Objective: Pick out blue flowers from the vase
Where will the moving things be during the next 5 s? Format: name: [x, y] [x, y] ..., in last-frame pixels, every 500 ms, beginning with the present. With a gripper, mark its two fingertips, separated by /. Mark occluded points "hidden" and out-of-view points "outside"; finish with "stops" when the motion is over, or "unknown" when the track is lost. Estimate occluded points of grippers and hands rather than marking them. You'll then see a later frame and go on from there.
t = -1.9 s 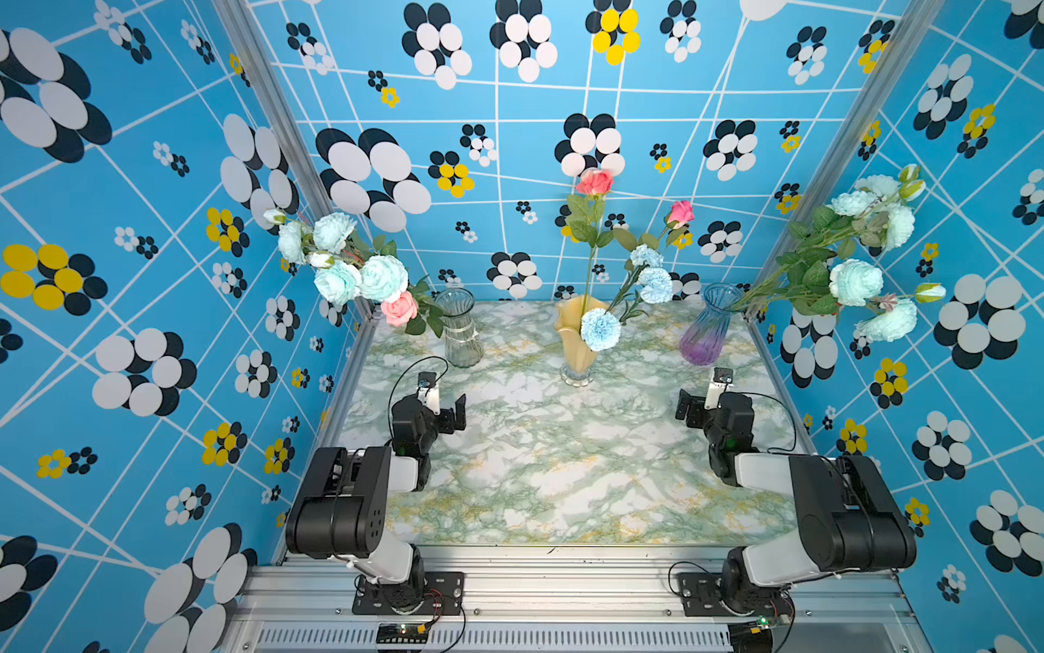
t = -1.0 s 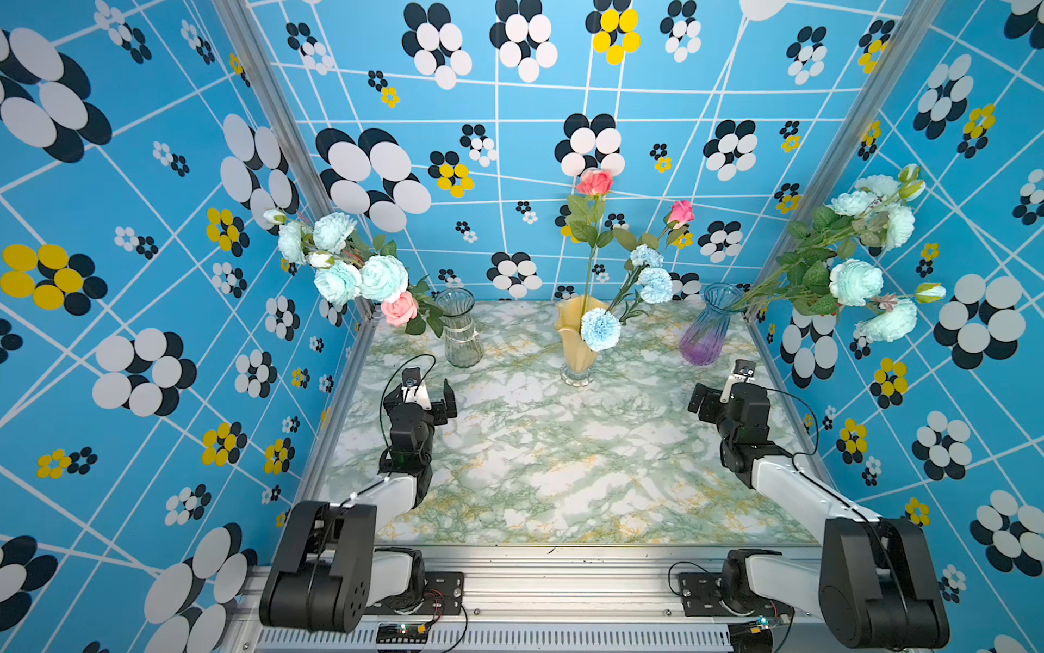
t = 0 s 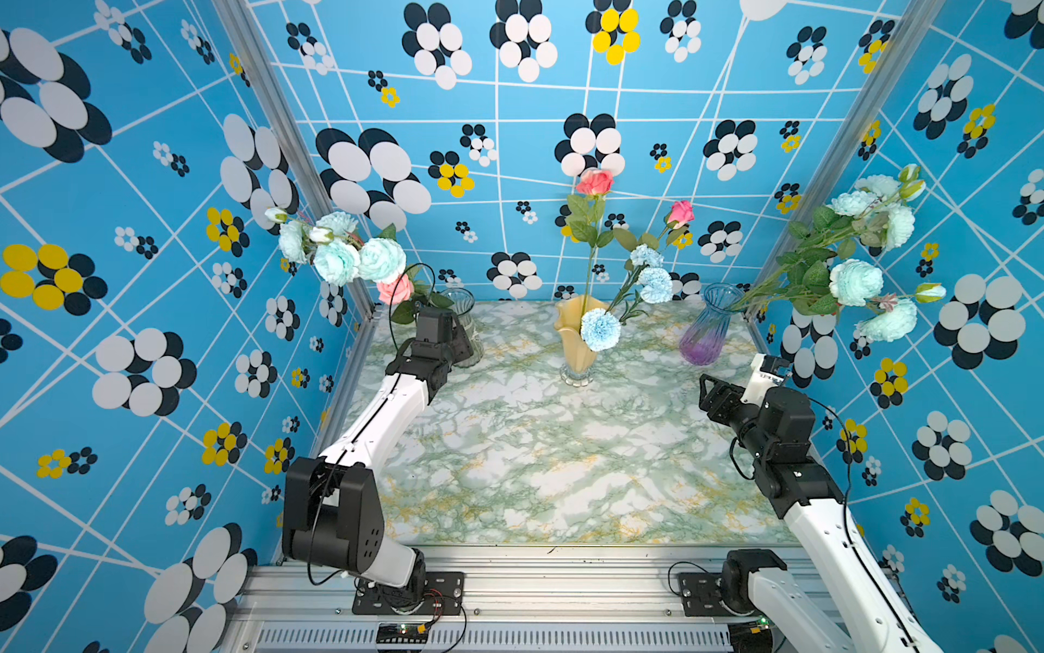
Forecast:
clear glass vase: [460, 328] [460, 328] [460, 328] [465, 331] [469, 332] [471, 333] [475, 333] [476, 334] [488, 356] [505, 390] [521, 424]
pale blue flower stem: [356, 279] [354, 268] [354, 266] [370, 248] [377, 243] [382, 242] [386, 242] [387, 243] [395, 268] [414, 296] [437, 319]
pale blue flower stem: [387, 278] [380, 265] [377, 264] [387, 253] [395, 247] [402, 242] [407, 240] [409, 241] [420, 263] [442, 289] [468, 312]
light pink rose: [421, 309] [424, 283] [418, 272] [420, 263] [426, 260] [433, 258] [439, 256] [440, 259] [451, 280] [472, 308] [496, 335]
robot's left gripper: [434, 346]/[461, 336] [436, 318]/[459, 310] [435, 315]/[456, 309] [441, 313]/[453, 310] [450, 308]/[457, 306] [449, 312]/[460, 311] [456, 311]/[465, 309] [459, 315]/[467, 313] [469, 337]/[476, 336] [487, 370]/[494, 370] [506, 406]/[513, 407]

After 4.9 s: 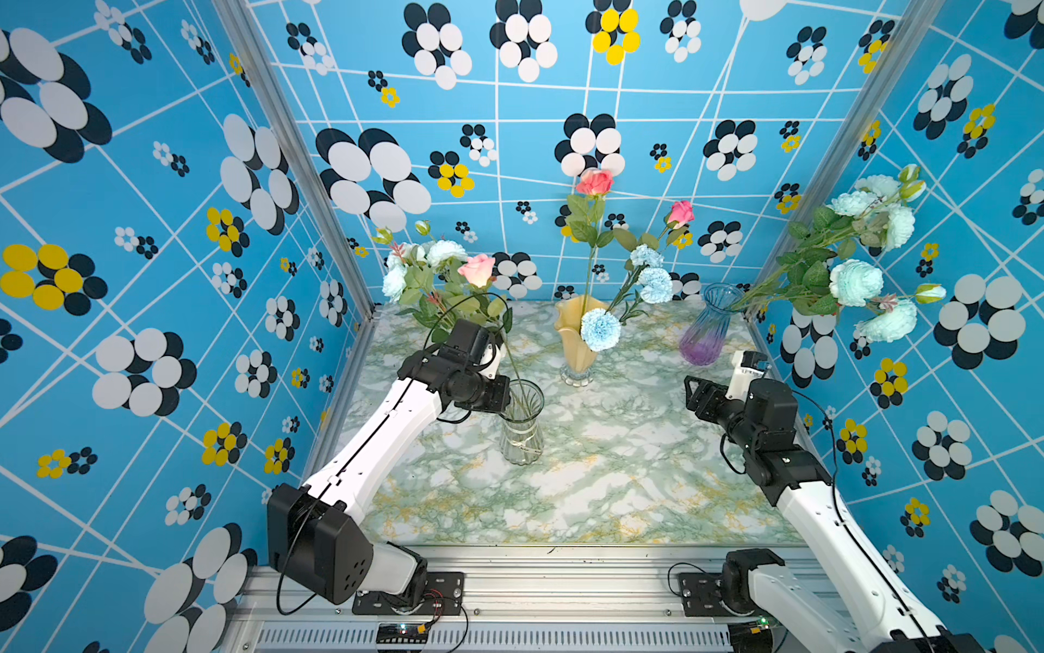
light pink rose: [494, 333] [505, 340] [515, 348] stops
robot's left gripper: [502, 402]/[509, 402] [517, 416]/[524, 417] [494, 415]/[530, 425] [491, 404]/[527, 415] [487, 374]/[524, 385] [421, 403]/[454, 402] [420, 408]/[449, 396] [433, 406]/[465, 395] [439, 403]/[473, 393] stops
robot's right gripper: [686, 379]/[714, 387] [686, 379]/[713, 387] [685, 379]/[712, 387] [681, 378]/[708, 385] [624, 385]/[644, 376] [540, 408]/[554, 392] [501, 382]/[517, 368] [505, 392]/[519, 379] [500, 399]/[513, 387] [501, 399]/[509, 391] [496, 394]/[508, 383]

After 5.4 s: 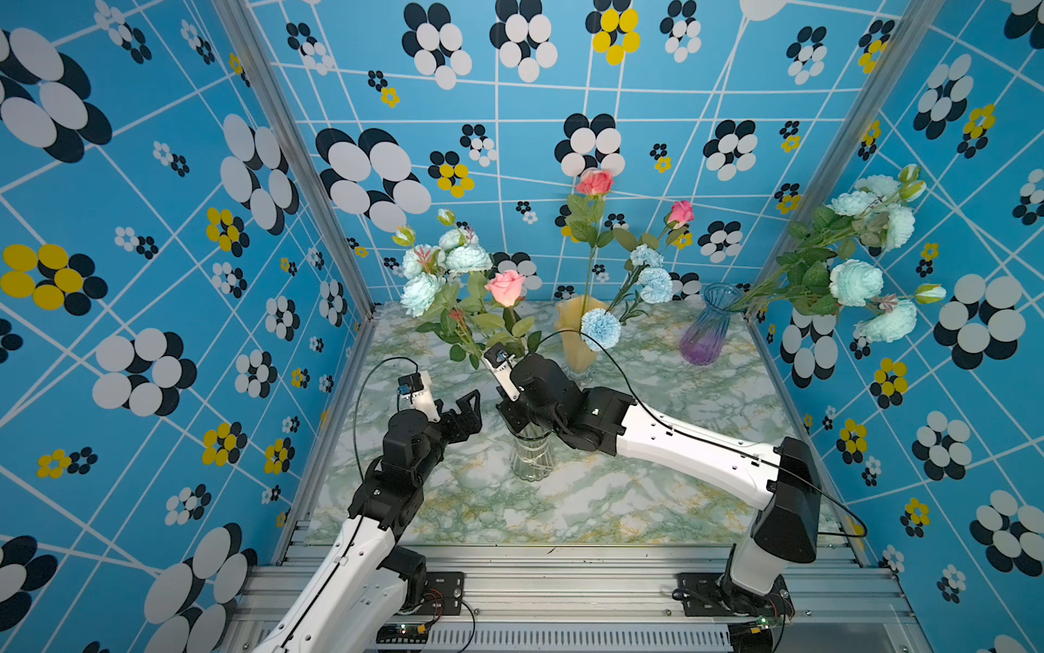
pale blue flower stem: [452, 326] [452, 318] [468, 272] [485, 225] [520, 182] [501, 201] [461, 263] [456, 275] [449, 286] [448, 289] [438, 293]
robot's left gripper: [442, 401]/[478, 393] [443, 402]/[478, 394] [444, 400]/[479, 392] [445, 399]/[481, 392] [444, 399]/[480, 391] [446, 392]/[482, 392] [478, 382]/[502, 400] [497, 385]/[511, 401] [500, 388]/[508, 396] [503, 391]/[505, 393] [489, 388]/[490, 389]
robot's right gripper: [498, 389]/[502, 385] [496, 387]/[498, 385] [504, 359]/[506, 357] [512, 335]/[514, 333] [532, 307]/[534, 305] [505, 339]/[506, 337] [483, 364]/[485, 362] [483, 376]/[484, 374] [485, 383]/[486, 381] [485, 383]/[486, 381] [479, 392]/[490, 373]

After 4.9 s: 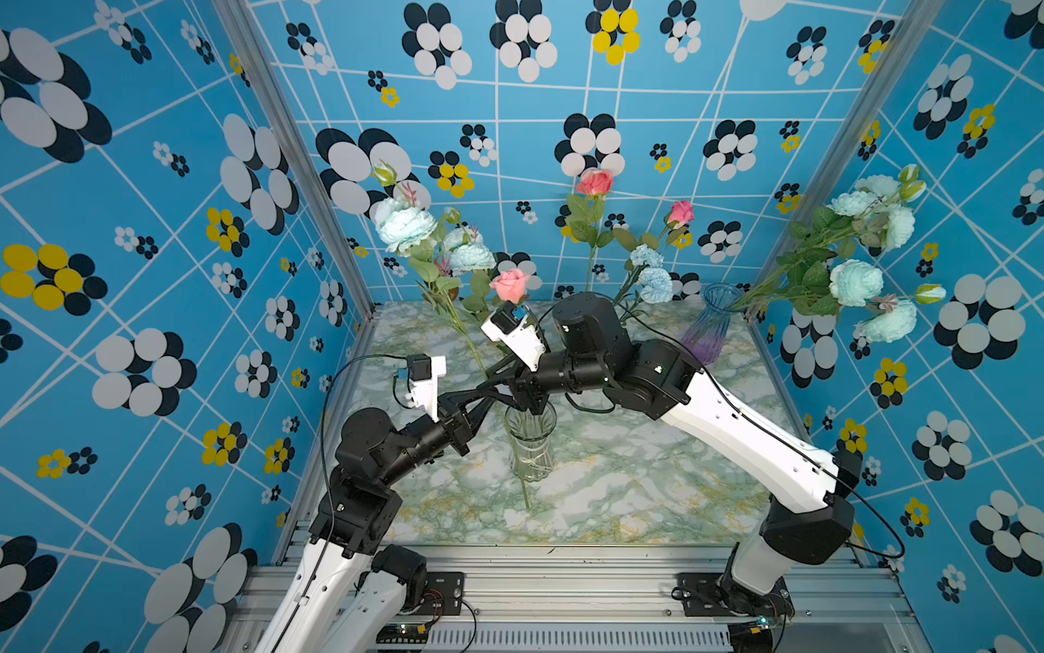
pale blue flower stem: [444, 294] [426, 296] [419, 309] [409, 316] [398, 335] [395, 364] [400, 376] stops
robot's left gripper: [495, 389]/[496, 390] [462, 389]/[464, 389] [435, 382]/[437, 383] [404, 382]/[406, 382] [392, 380]/[394, 380] [391, 407]/[393, 408] [395, 413]/[397, 413] [388, 408]/[400, 412] [379, 383]/[410, 390] [405, 339]/[445, 338] [404, 408]/[440, 398]
robot's right gripper: [480, 390]/[488, 375] [528, 397]/[552, 357] [613, 367]/[656, 338] [650, 366]/[697, 344] [654, 369]/[700, 351] [650, 370]/[695, 353] [642, 371]/[686, 353] [640, 370]/[683, 353] [639, 368]/[682, 351] [635, 369]/[676, 353] [629, 373]/[665, 359]

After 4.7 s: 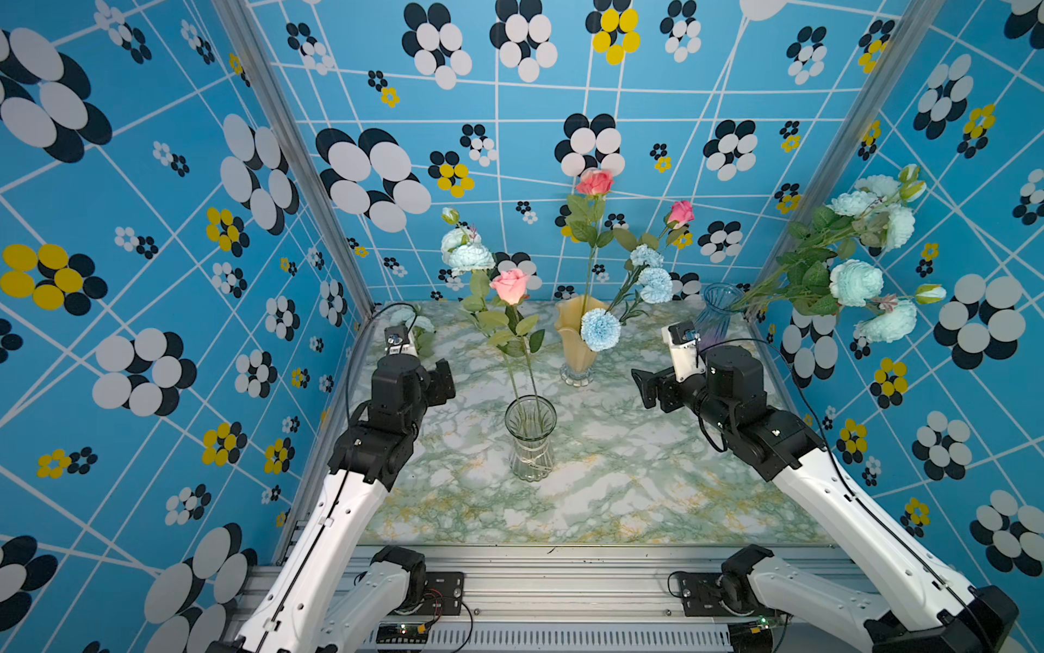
pale blue flower stem: [488, 313] [488, 313] [488, 313] [488, 313] [488, 313] [488, 313] [486, 313] [483, 299] [487, 249] [504, 199] [533, 165]
light pink rose: [520, 348] [520, 348] [520, 348] [520, 348] [520, 348] [520, 348] [518, 346] [521, 349] [542, 343] stops
robot's left gripper: [402, 369]/[444, 362] [413, 411]/[447, 403] [429, 410]/[463, 406] [433, 410]/[469, 406] [434, 409]/[472, 406] stops
robot's right gripper: [633, 371]/[674, 355] [627, 376]/[655, 364] [533, 397]/[550, 384] [510, 382]/[525, 373] [502, 378]/[517, 370] [502, 376]/[513, 370] [505, 375]/[507, 374] [501, 370]/[503, 369] [505, 337]/[507, 335] [518, 305]/[520, 304] [532, 285]/[534, 284]

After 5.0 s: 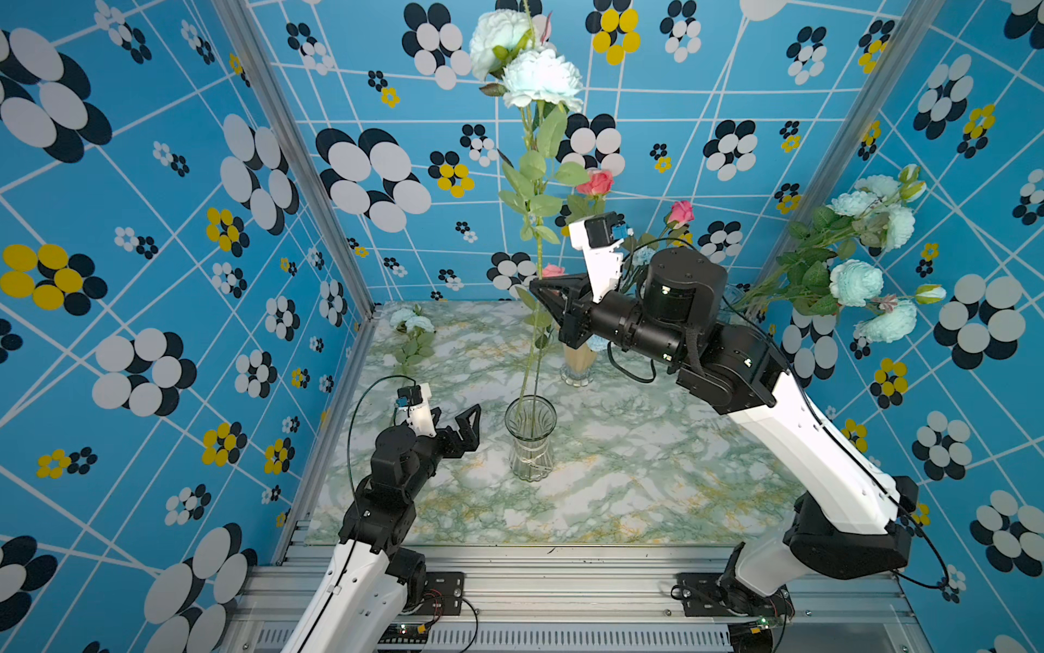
pale blue flower stem: [533, 165] [490, 219] [447, 273] [444, 279] [440, 285] [439, 289] [439, 292] [439, 295] [454, 294] [462, 298] [460, 310]
robot's left gripper: [441, 409]/[478, 407] [452, 385]/[481, 389] [470, 374]/[488, 384] [465, 348]/[476, 354] [467, 338]/[472, 341] [468, 339]/[474, 341] [469, 339]/[476, 342] [473, 339]/[475, 339] [475, 344]/[477, 345] [478, 334]/[481, 334] [466, 343]/[469, 343]
robot's right gripper: [532, 285]/[534, 284] [498, 328]/[500, 327] [476, 347]/[478, 345] [476, 355]/[477, 353] [476, 359]/[477, 358] [476, 363]/[477, 361] [476, 363]/[477, 361] [475, 363]/[476, 361] [477, 375]/[495, 353] [557, 373]/[587, 336] [621, 398]/[666, 374]

